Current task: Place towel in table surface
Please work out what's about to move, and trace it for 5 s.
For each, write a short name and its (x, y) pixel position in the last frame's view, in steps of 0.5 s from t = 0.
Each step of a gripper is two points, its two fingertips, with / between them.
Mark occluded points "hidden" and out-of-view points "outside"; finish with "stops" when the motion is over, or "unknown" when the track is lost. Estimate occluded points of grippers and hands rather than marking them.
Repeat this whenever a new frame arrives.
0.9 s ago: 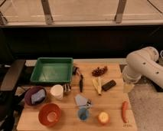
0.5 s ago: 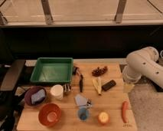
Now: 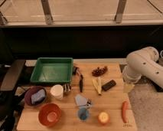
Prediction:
robot's right gripper: (125, 93)/(121, 78) (125, 93)/(121, 78) (125, 93)/(121, 78) (123, 91)/(118, 76) (108, 91)/(99, 78) (103, 93)/(91, 81) (97, 95)/(84, 86) (90, 100)/(76, 94) (87, 103)/(74, 98) (87, 107)/(75, 102) (84, 103)/(81, 101)

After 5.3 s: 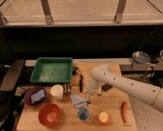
light blue-grey towel: (78, 101) (78, 101) (78, 101) (78, 101) (78, 102) (78, 102) (80, 102) (85, 101) (96, 93) (108, 92) (109, 99)
robot's right gripper: (86, 100)/(85, 99) (86, 99)/(80, 95) (86, 105)/(72, 97) (86, 105)/(70, 98) (86, 109)/(71, 102) (83, 108)/(75, 104) (79, 105)/(78, 105) (82, 102)/(81, 102) (94, 93)/(93, 92) (107, 92)/(106, 91) (108, 101)/(106, 97)

